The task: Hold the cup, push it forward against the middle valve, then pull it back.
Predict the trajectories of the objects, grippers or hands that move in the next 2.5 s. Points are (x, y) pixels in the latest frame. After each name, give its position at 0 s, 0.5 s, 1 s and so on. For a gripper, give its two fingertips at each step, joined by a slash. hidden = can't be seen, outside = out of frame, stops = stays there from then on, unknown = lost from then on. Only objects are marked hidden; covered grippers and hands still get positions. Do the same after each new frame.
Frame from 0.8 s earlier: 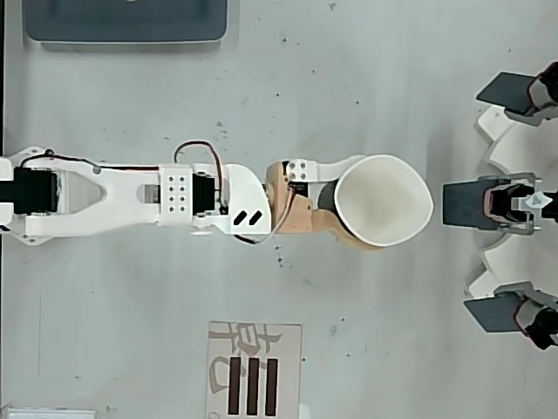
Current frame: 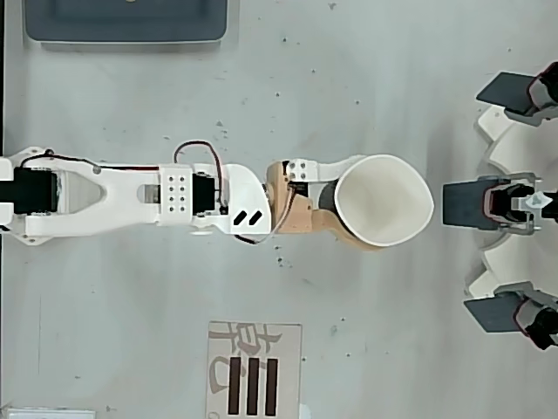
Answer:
paper cup with white interior: (377, 201) (405, 201) (429, 201) (422, 202) (384, 202) (379, 202)
white and tan robot gripper: (390, 162)/(389, 244) (418, 163)/(417, 244) (442, 163)/(441, 245) (434, 164)/(433, 245) (397, 163)/(396, 245) (392, 163)/(391, 245)

